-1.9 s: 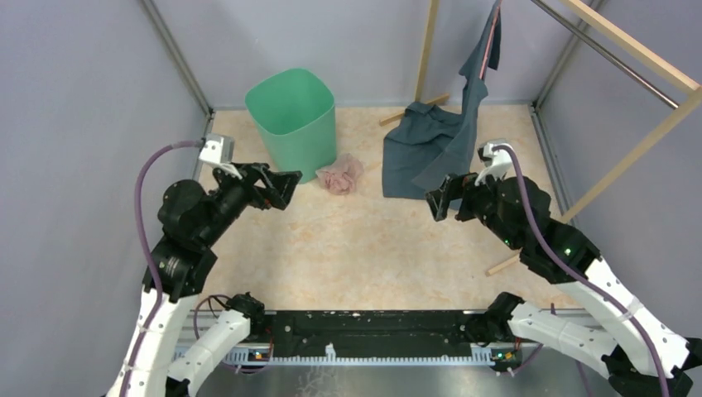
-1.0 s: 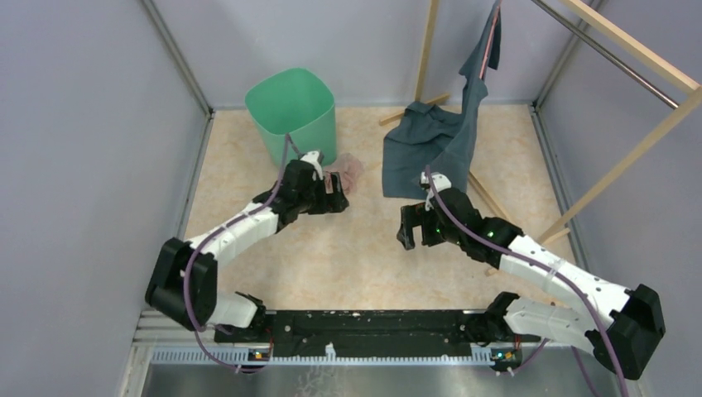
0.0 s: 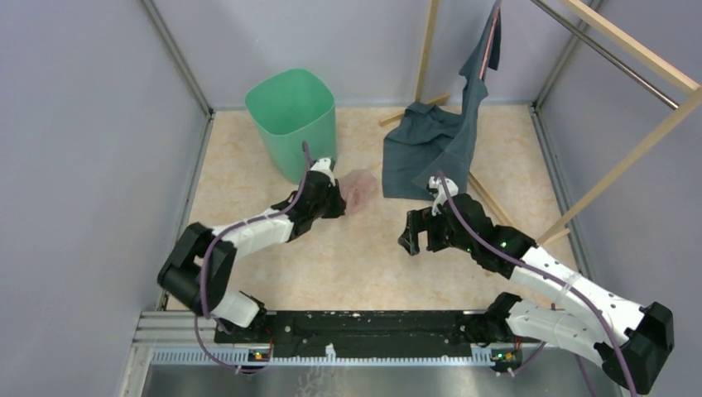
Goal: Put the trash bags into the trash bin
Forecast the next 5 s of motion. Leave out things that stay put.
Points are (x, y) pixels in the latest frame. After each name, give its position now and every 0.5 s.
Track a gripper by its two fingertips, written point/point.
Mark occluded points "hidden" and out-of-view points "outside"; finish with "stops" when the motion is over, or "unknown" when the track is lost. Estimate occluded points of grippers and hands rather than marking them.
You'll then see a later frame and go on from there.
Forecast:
pink plastic trash bag: (356, 191) (363, 234) (365, 236) (371, 242) (373, 250) (377, 253) (385, 244) (383, 237) (380, 231) (385, 229) (374, 222)
robot's left gripper: (345, 204)/(345, 204) (351, 248)/(351, 248) (350, 249)/(350, 249) (330, 243)/(342, 245) (340, 244)/(359, 246) (348, 259)/(348, 259) (318, 218)/(318, 218) (342, 259)/(359, 257) (358, 256)/(360, 255) (328, 216)/(328, 216) (310, 205)/(310, 205)
robot's right gripper: (399, 239)/(427, 230) (376, 235)/(397, 231) (380, 234)/(381, 234) (395, 238)/(396, 237) (391, 241)/(391, 241) (397, 240)/(397, 240) (405, 234)/(406, 234) (395, 223)/(395, 223) (392, 225)/(392, 225) (417, 228)/(418, 228) (414, 227)/(419, 225)

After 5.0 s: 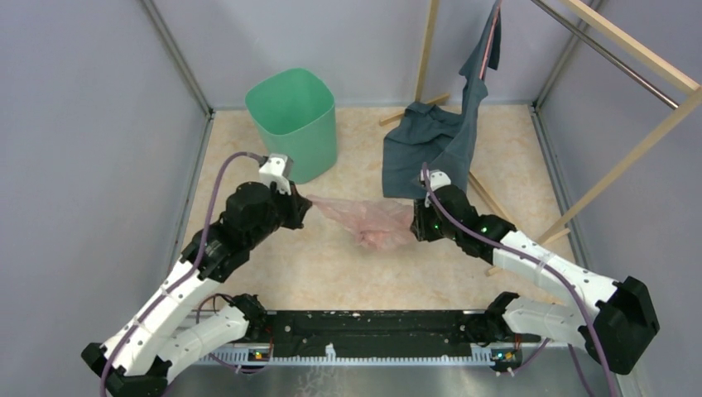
pink plastic trash bag: (373, 222) (359, 216) (345, 237) (386, 257) (380, 261) (382, 256) (370, 239) (357, 222) (355, 224) (369, 223) (374, 223)
robot's left gripper: (309, 202)/(309, 202) (300, 184)/(300, 184) (337, 208)/(337, 208) (395, 242)/(395, 242) (364, 237)/(388, 249) (350, 258)/(359, 261) (349, 236)/(349, 236) (333, 226)/(333, 226) (338, 232)/(338, 232) (338, 237)/(338, 237) (324, 224)/(346, 231)
robot's right gripper: (412, 227)/(420, 225) (393, 226)/(415, 217) (379, 229)/(398, 220) (413, 225)/(437, 220) (406, 240)/(427, 234) (403, 245)/(423, 237) (392, 254)/(413, 238) (364, 260)/(392, 240) (385, 232)/(390, 229) (418, 223)/(418, 223) (412, 235)/(412, 235)

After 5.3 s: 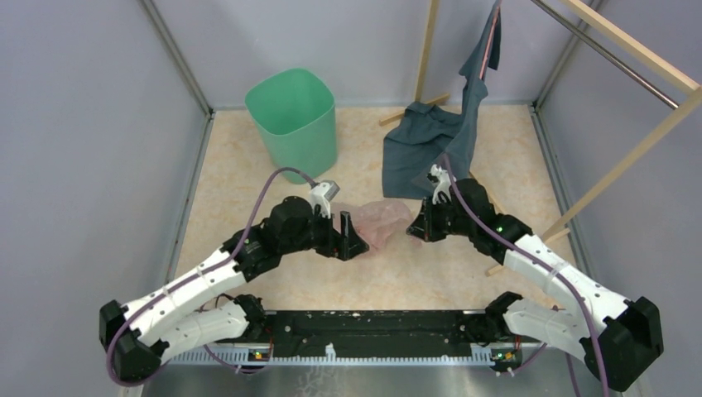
pink plastic trash bag: (377, 224) (382, 223) (383, 224) (383, 223) (383, 222) (374, 173) (359, 88) (359, 175) (362, 178) (366, 161) (366, 152)
robot's left gripper: (346, 240)/(368, 246) (349, 247)/(370, 250) (358, 250)/(371, 252) (358, 247)/(372, 251) (354, 251)/(369, 255) (353, 246)/(353, 246) (348, 132)/(348, 132) (334, 223)/(334, 223) (331, 226)/(331, 226) (321, 138)/(321, 138) (315, 242)/(315, 242)
robot's right gripper: (407, 230)/(408, 230) (408, 231)/(408, 231) (408, 234)/(408, 234) (407, 232)/(407, 232) (407, 232)/(407, 232) (411, 232)/(411, 232) (408, 146)/(408, 146) (410, 220)/(411, 220) (402, 204)/(402, 204) (440, 136)/(440, 136) (409, 234)/(409, 234)

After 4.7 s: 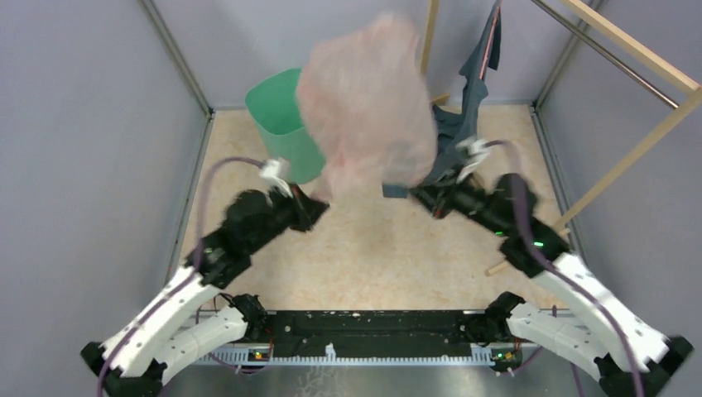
pink plastic trash bag: (366, 110) (366, 189) (376, 205) (376, 205) (375, 208) (374, 212) (351, 118) (359, 203) (358, 207) (368, 206) (366, 187)
robot's left gripper: (328, 203)/(328, 203) (313, 203)/(313, 203) (303, 224)/(329, 229) (312, 233)/(338, 240) (329, 244)/(344, 250) (337, 254)/(337, 254) (344, 124)/(344, 124) (326, 262)/(326, 262) (307, 170)/(307, 170) (330, 196)/(330, 196) (321, 236)/(321, 236)
robot's right gripper: (407, 187)/(407, 187) (405, 181)/(405, 181) (422, 213)/(422, 213) (424, 210)/(425, 210) (424, 209)/(424, 209) (424, 209)/(424, 209) (402, 123)/(403, 123) (416, 263)/(416, 263) (454, 153)/(454, 153) (412, 199)/(413, 199) (412, 233)/(412, 233)

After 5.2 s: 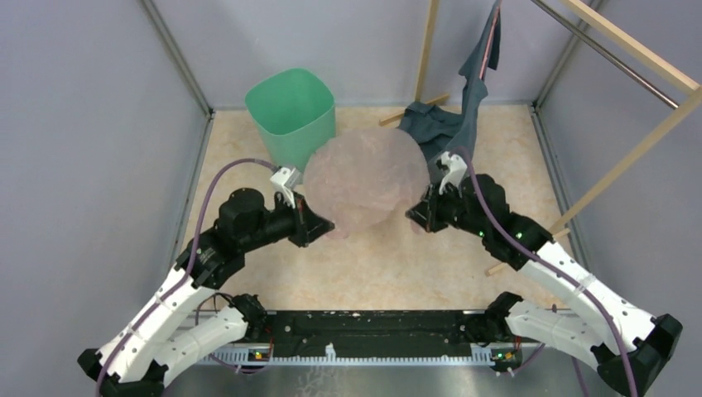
pink plastic trash bag: (365, 179) (371, 222) (370, 221) (372, 217) (376, 213) (401, 218) (403, 221) (404, 224) (405, 223) (419, 228) (431, 234)
green trash bin: (293, 123) (293, 123) (293, 123) (293, 123) (293, 123) (293, 123) (293, 123) (293, 123) (304, 142) (328, 179) (335, 195)
robot's left gripper: (334, 225)/(334, 225) (379, 224)/(379, 224) (379, 226)/(379, 226) (379, 223)/(379, 223) (322, 170)/(354, 176) (285, 104)/(321, 108) (310, 103)/(333, 111) (320, 113)/(334, 118) (328, 130)/(328, 130) (377, 170)/(377, 170) (381, 183)/(384, 184)
robot's right gripper: (407, 213)/(407, 213) (392, 214)/(393, 214) (382, 226)/(396, 213) (370, 237)/(388, 222) (398, 215)/(398, 215) (426, 212)/(426, 212) (427, 213)/(427, 213) (422, 214)/(422, 214) (426, 214)/(427, 214) (439, 216)/(439, 215) (444, 227)/(444, 227)

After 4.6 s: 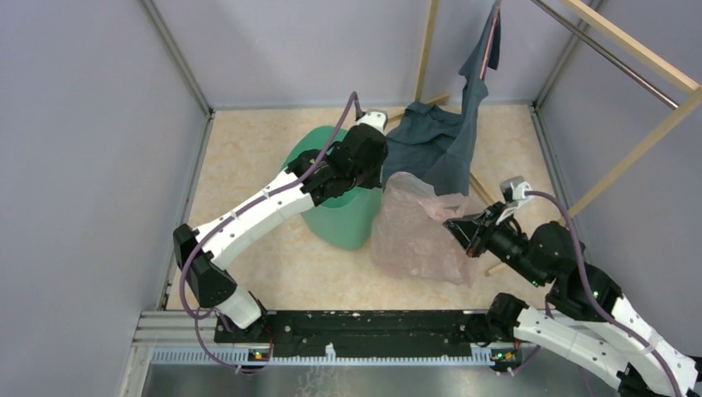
pink plastic trash bag: (423, 230) (434, 236) (440, 240) (392, 212) (404, 175) (444, 129) (416, 101) (387, 125) (357, 150) (387, 160) (387, 163)
green trash bin: (335, 188) (336, 197) (341, 197) (340, 197) (339, 197) (345, 199) (355, 205) stops
robot's left gripper: (376, 174)/(376, 174) (382, 186)/(399, 186) (374, 175)/(407, 184) (296, 144)/(332, 152) (287, 163)/(315, 167) (297, 179)/(308, 181) (306, 198)/(320, 200) (257, 199)/(284, 205) (251, 180)/(282, 183) (300, 139)/(325, 140) (305, 96)/(332, 100)
robot's right gripper: (443, 218)/(444, 218) (450, 229)/(450, 229) (467, 230)/(467, 229) (414, 187)/(414, 186) (472, 126)/(473, 125) (455, 94)/(455, 94) (363, 76)/(363, 76) (375, 97)/(375, 97) (416, 141)/(416, 141) (417, 156)/(417, 156) (392, 181)/(392, 180)

